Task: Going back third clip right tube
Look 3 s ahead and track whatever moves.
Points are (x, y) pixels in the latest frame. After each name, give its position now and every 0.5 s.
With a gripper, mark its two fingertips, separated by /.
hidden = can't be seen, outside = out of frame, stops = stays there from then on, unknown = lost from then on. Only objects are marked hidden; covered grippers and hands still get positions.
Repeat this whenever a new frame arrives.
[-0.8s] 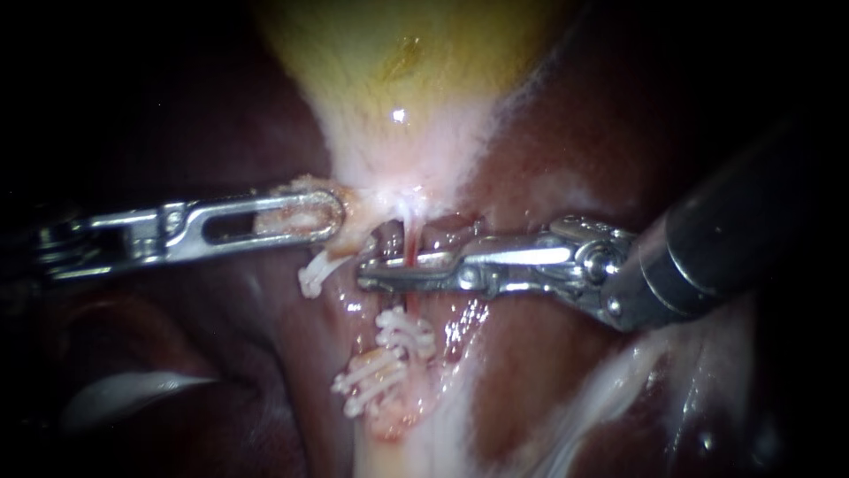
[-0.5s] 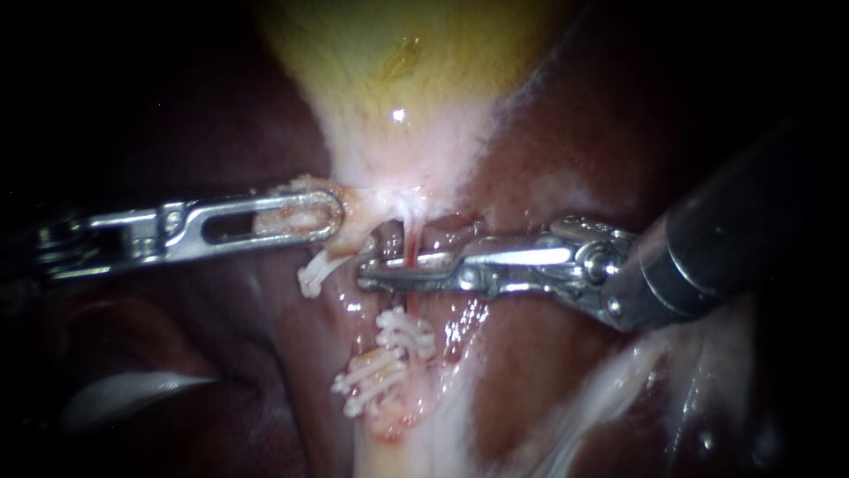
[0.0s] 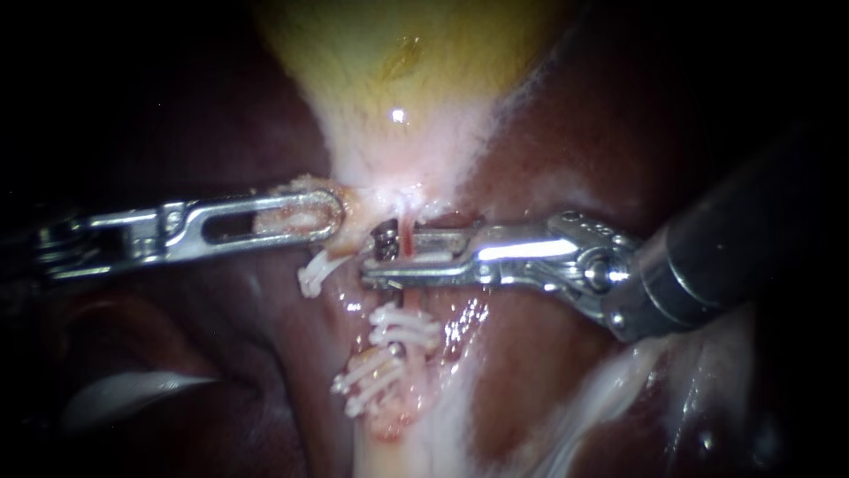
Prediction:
white surgical clip: (407, 266) (414, 268) (419, 270) (418, 269) (422, 268) stops
cut duct stump with white clip: (321, 226) (321, 226) (320, 226) (321, 226) (335, 227) (350, 229) (361, 230)
left gripper: (344, 208)/(342, 218) (344, 208)/(342, 218) (343, 208)/(342, 218) (344, 208)/(343, 218) (362, 208)/(361, 218) (380, 208)/(379, 219) (394, 208)/(393, 219)
right gripper: (375, 234)/(365, 280) (383, 237)/(375, 290) (406, 238)/(401, 300) (478, 232)/(476, 312) (495, 232)/(496, 315) (512, 231)/(515, 317) (525, 231)/(531, 319)

